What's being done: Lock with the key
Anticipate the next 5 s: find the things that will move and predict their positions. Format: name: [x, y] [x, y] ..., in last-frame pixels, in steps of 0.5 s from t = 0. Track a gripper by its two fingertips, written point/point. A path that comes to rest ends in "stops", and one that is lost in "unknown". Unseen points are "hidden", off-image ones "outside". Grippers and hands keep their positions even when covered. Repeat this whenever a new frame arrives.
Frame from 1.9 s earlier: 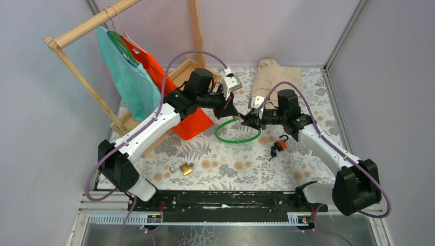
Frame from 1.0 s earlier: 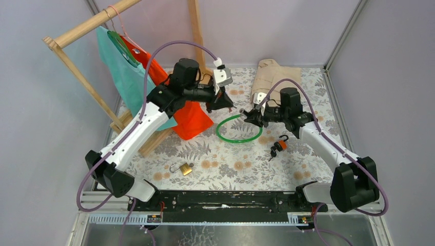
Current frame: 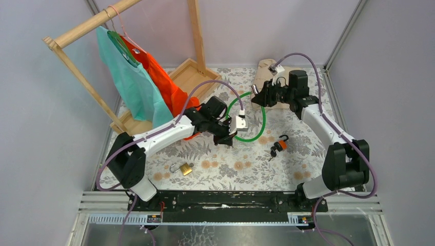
green cable lock: [246, 116] [241, 121] [236, 123] [233, 124] stops
robot's left gripper: [233, 144]/[233, 144] [232, 145]/[232, 145] [231, 147]/[231, 147] [233, 152]/[233, 153] [233, 147]/[234, 157] [225, 131]/[228, 148] [196, 152]/[199, 169] [183, 160]/[186, 177] [182, 165]/[184, 178] [201, 163]/[201, 172] [224, 165]/[223, 175]
robot's right gripper: [252, 100]/[254, 99] [243, 108]/[245, 107] [238, 105]/[240, 105] [242, 101]/[250, 99] [253, 97]/[266, 90] [263, 114]/[279, 106] [265, 121]/[281, 112] stops

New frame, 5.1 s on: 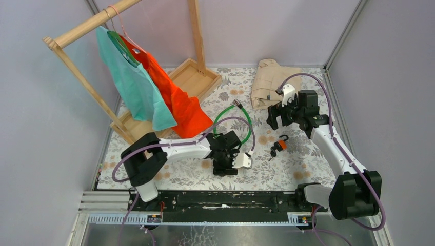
brass padlock: hidden [226, 172] [226, 172] [227, 159] [230, 140] [235, 136] stops
small single metal key: hidden [236, 172] [235, 172] [236, 159] [240, 141] [244, 135] hidden hidden hidden hidden hidden
robot's left gripper: [224, 164]/[223, 176] [218, 164]/[217, 177] [221, 166]/[220, 171] [219, 164]/[219, 164] [227, 136]/[227, 136] [229, 137]/[229, 137] [230, 138]/[230, 138] [231, 138]/[231, 138] [230, 138]/[230, 138] [230, 139]/[230, 139] [228, 136]/[229, 142]
robot's right gripper: [268, 121]/[283, 112] [265, 123]/[279, 114] [265, 123]/[279, 114] [263, 124]/[275, 116] [247, 139]/[251, 126] [238, 140]/[238, 130] [236, 141]/[236, 137] stops

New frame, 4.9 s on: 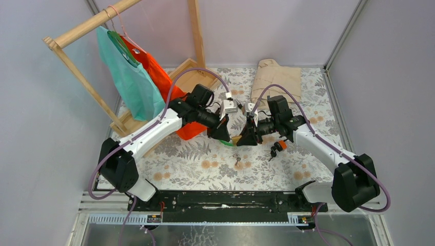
robot's left gripper: [230, 139]/[230, 139] [226, 127]/[225, 145] [233, 126]/[232, 141] [232, 133]/[232, 136] [235, 137]/[235, 137] [236, 139]/[236, 139] [236, 140]/[236, 140] [237, 141]/[237, 141] [236, 140]/[236, 140] [235, 138]/[235, 141] [234, 135]/[235, 141]
robot's right gripper: [237, 143]/[237, 140] [241, 140]/[241, 138] [243, 138]/[242, 135] [243, 136]/[242, 133] [244, 137]/[244, 134] stops

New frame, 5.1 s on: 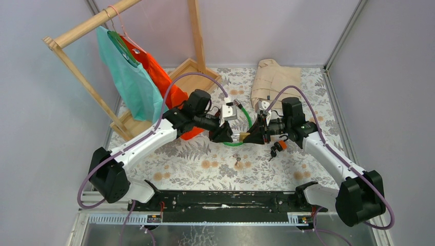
brass padlock: [242, 137] [242, 137] [243, 137] [243, 137] [243, 138] [242, 139] [240, 139] [238, 136] [238, 133] [237, 130] [237, 128]
robot's left gripper: [233, 134]/[234, 141] [232, 134]/[233, 139] [234, 138]/[234, 139] [235, 140]/[235, 140] [235, 141]/[235, 141] [234, 142]/[234, 143] [233, 142]/[233, 143] [232, 139]/[232, 140] [232, 139]/[232, 139] [232, 133]/[232, 133] [233, 132]/[233, 132]
robot's right gripper: [243, 140]/[243, 137] [243, 140]/[243, 137] [244, 139]/[244, 136] [244, 139]/[244, 136] [244, 140]/[244, 137] [241, 142]/[241, 139] [240, 142]/[240, 139] [238, 138]/[237, 135] [236, 137]/[236, 134] [236, 131]/[236, 128] [235, 131]/[235, 128]

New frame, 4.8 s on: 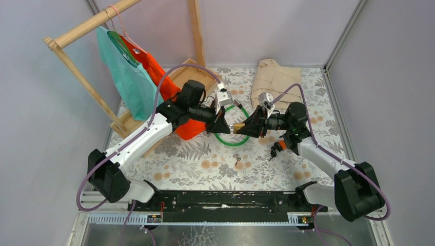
brass padlock: [237, 128] [237, 130] [239, 130] [236, 130] [234, 129] [231, 125] [233, 118] [242, 112] [253, 115] [260, 123] [264, 128]
small single metal key: hidden hidden hidden hidden [244, 129] hidden hidden [261, 142] stops
robot's left gripper: [232, 132]/[233, 132] [234, 133]/[234, 134] [234, 133]/[234, 134] [229, 131]/[229, 132] [229, 131]/[229, 132] [226, 127]/[226, 128] [228, 122]/[228, 122] [236, 112]/[236, 112] [249, 117]/[249, 117] [259, 129]/[259, 129] [255, 127]/[260, 129]
robot's right gripper: [235, 131]/[235, 127] [235, 132]/[235, 129] [238, 134]/[238, 125] [243, 134]/[243, 123] [243, 129]/[243, 128] [255, 123]/[255, 123] [266, 141]/[266, 141] [263, 144]/[263, 143] [265, 143]/[269, 139] [278, 139]/[288, 132] [280, 148]/[290, 141]

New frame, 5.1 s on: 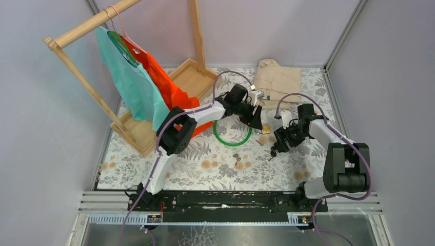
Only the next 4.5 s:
orange padlock: hidden hidden hidden hidden [247, 111] [246, 113] [244, 111] [235, 106] [236, 115] [239, 124]
black-headed keys: [273, 153] [273, 152] [273, 148] [258, 124] [241, 124] [238, 126] [237, 125] hidden hidden hidden
robot's left gripper: [254, 122]/[260, 126] [246, 99]/[255, 108] [233, 91]/[242, 100] [238, 98]/[245, 104] [240, 109]/[247, 108] [247, 118]/[250, 116] [245, 117]/[248, 117] [230, 102]/[232, 106] [230, 121]/[231, 126] [236, 123]/[236, 128]
robot's right gripper: [279, 151]/[289, 144] [279, 148]/[284, 143] [279, 143]/[285, 138] [257, 117]/[262, 110] [244, 119]/[248, 111] [245, 121]/[250, 113] [246, 123]/[254, 110] [249, 112]/[258, 99] [245, 121]/[246, 109] [246, 127]/[246, 124]

